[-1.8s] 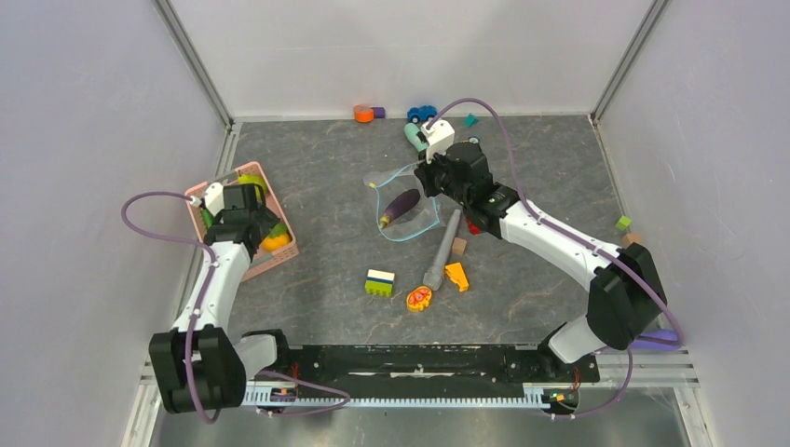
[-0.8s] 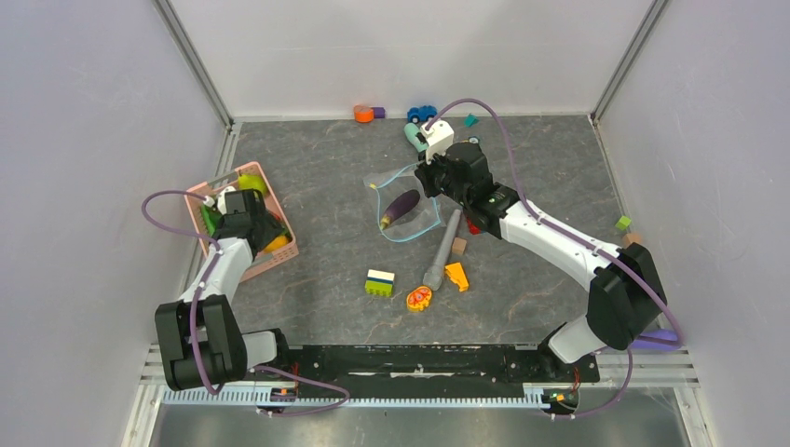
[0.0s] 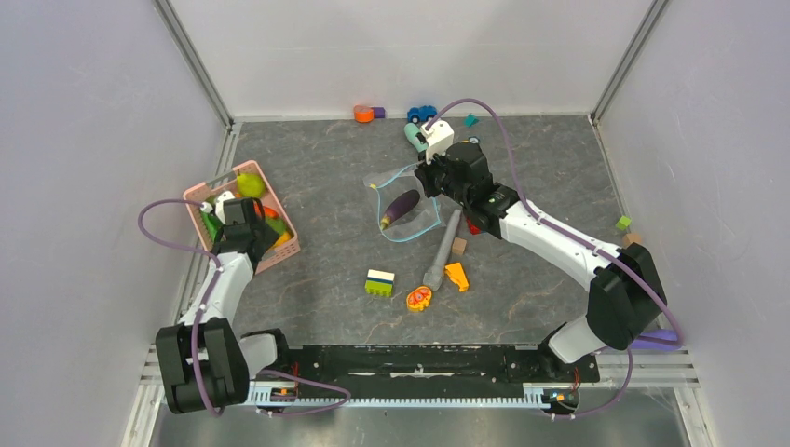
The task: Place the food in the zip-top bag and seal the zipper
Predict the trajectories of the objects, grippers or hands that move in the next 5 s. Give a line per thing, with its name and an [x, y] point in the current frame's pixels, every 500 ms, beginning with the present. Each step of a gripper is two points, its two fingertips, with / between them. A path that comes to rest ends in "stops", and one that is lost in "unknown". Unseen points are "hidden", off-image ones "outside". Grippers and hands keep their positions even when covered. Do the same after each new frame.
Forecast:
clear zip-top bag: [405, 202] [405, 202] [405, 202] [405, 202] [405, 203] [405, 205] [408, 208] [411, 210] [410, 213] stops
yellow bell pepper: [275, 237] [275, 237] [274, 239] [268, 238] [267, 225] [331, 204] [378, 206] [406, 209] [409, 216] [413, 223] [414, 221]
robot's left gripper: [263, 242]/[271, 234] [263, 238]/[263, 238] [251, 251]/[275, 228] [259, 254]/[275, 240] [239, 225]/[255, 205] [316, 196]/[331, 186] [415, 218]/[438, 222] [389, 205]/[415, 203] [380, 201]/[417, 199] [375, 222]/[411, 223] [384, 243]/[403, 242]

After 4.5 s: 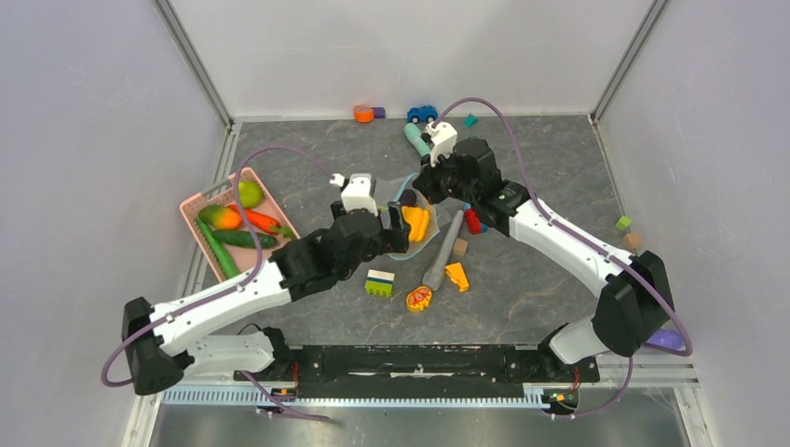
clear zip-top bag: [411, 217] [414, 216] [407, 211] [382, 200] [373, 198] [366, 197] [388, 191] [392, 206] stops
purple eggplant: [405, 209] [403, 209] [401, 210] hidden hidden hidden [379, 198] [398, 214] [402, 219] stops
yellow bell pepper: [415, 223] [414, 221] [403, 217] [376, 209] [369, 208] [362, 208] [387, 197] [404, 207] stops
robot's left gripper: [372, 224]/[408, 225] [388, 243]/[400, 242] [384, 214]/[384, 214] [357, 191]/[357, 191] [347, 191]/[347, 191] [338, 190]/[338, 190] [355, 193]/[357, 193] [339, 225]/[372, 215] [267, 249]/[296, 225] [246, 245]/[263, 219] [247, 227]/[256, 208]
robot's right gripper: [415, 182]/[415, 182] [414, 184]/[414, 184] [405, 180]/[413, 173] [404, 184]/[416, 173] [398, 191]/[405, 184] [393, 190]/[393, 190] [411, 183]/[411, 183] [416, 191]/[416, 191] stops

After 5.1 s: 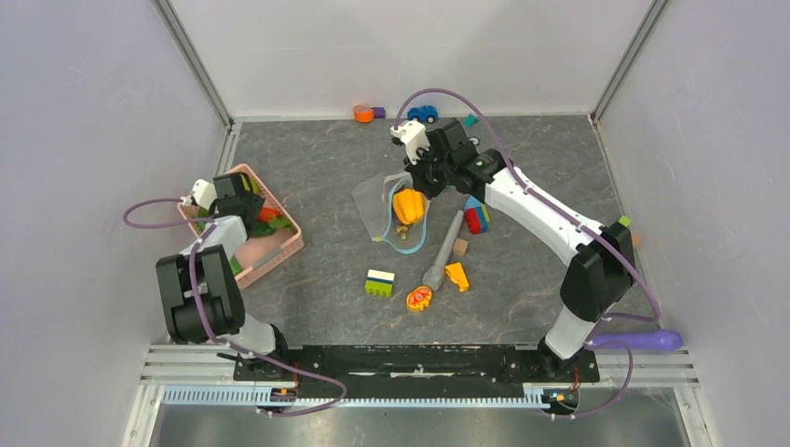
clear zip-top bag: [391, 210] [391, 210] [390, 210] [387, 213] [385, 220] [382, 238] [382, 247] [385, 239] [382, 233] [378, 224] [375, 222]
purple eggplant: [406, 216] [406, 216] [404, 215] [396, 216] hidden hidden [378, 254] [377, 247] [373, 243] [370, 236] [369, 233]
yellow bell pepper: [410, 206] [410, 206] [408, 206] [402, 210] [391, 219] [384, 236] [385, 244] [396, 234] [398, 231] [394, 223] [391, 218]
orange carrot with green leaves: [260, 212] [262, 219] [256, 206] [276, 190] [347, 187] [378, 200] [380, 218] [372, 229] [369, 229] [372, 223] [373, 220]
robot's left gripper: [246, 221]/[255, 203] [253, 222]/[258, 210] [246, 211]/[250, 201] [251, 188]/[257, 178] [344, 174]/[353, 174] [380, 188]/[389, 198] [377, 213]/[386, 225] [365, 218]/[387, 249] [357, 206]/[383, 234] [306, 206]/[340, 200] [242, 224]/[265, 198]
robot's right gripper: [416, 186]/[416, 186] [417, 186]/[417, 186] [416, 186]/[416, 186] [410, 189]/[410, 189] [394, 196]/[394, 196] [384, 209]/[384, 209] [382, 214]/[382, 214] [382, 214]/[382, 214] [383, 212]/[383, 212] [388, 195]/[388, 195] [393, 192]/[393, 192]

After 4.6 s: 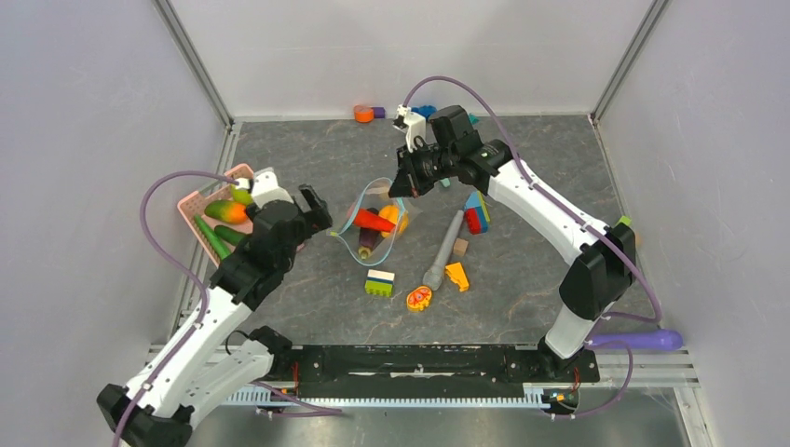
yellow bell pepper: [393, 220] [390, 217] [388, 215] [386, 214] [385, 212] [385, 212] [390, 212] [395, 212] [401, 213] [408, 213] [411, 216]
orange-green mango: [227, 211] hidden [230, 211] [230, 211] [228, 212] [230, 201] [296, 207] [365, 215] [378, 217] [363, 215] [357, 216]
robot's left gripper: [287, 215]/[321, 201] [237, 228]/[257, 202] [213, 215]/[229, 187] [219, 224]/[233, 199] [223, 223]/[234, 205] [222, 207]/[233, 188] [326, 177]/[343, 178] [388, 229]/[405, 242] [364, 227]/[385, 233] [343, 225]/[376, 222] [333, 225]/[366, 221]

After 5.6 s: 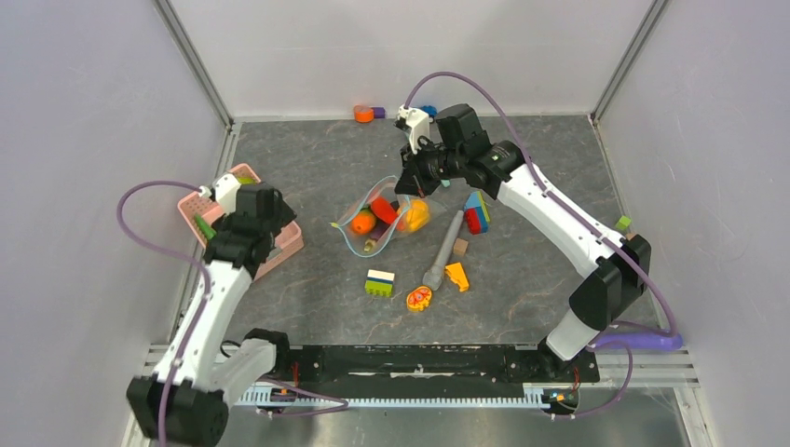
dark green cucumber: hidden hidden hidden [253, 240] [252, 240] [246, 218] [308, 209] [373, 200] [395, 205] [381, 208] [374, 212]
robot's left gripper: [253, 236]/[280, 211] [238, 254]/[259, 227] [252, 260]/[272, 236] [259, 248]/[269, 235] [264, 246]/[273, 234] [260, 233]/[269, 221] [274, 206]/[284, 200] [366, 199]/[373, 211] [384, 225]/[394, 238] [367, 222]/[379, 232] [353, 221]/[380, 242]

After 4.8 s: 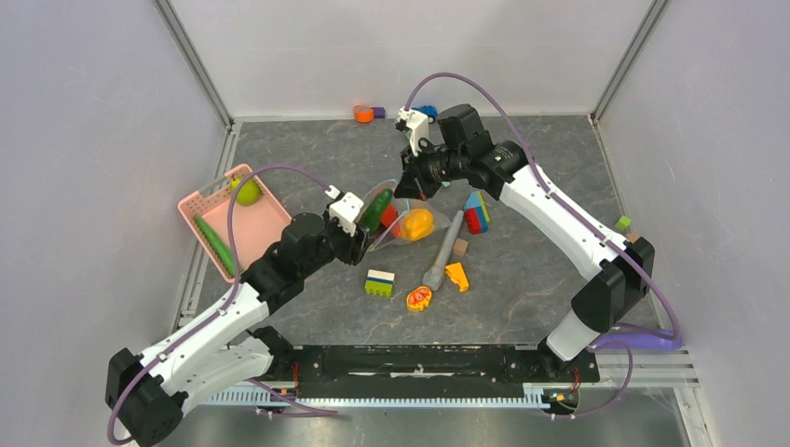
light green pear: [244, 190] [244, 190] hidden hidden [244, 190] [244, 190] [244, 190] [243, 190] [244, 185] [355, 211] [398, 236]
robot's left gripper: [357, 225]/[373, 237] [354, 221]/[382, 242] [300, 204]/[336, 198] [234, 203]/[262, 181] [218, 188]/[239, 167] [227, 190]/[242, 175] [231, 192]/[244, 180] [232, 192]/[243, 181] [225, 193]/[237, 182] [360, 187]/[371, 196] [387, 228]/[398, 240]

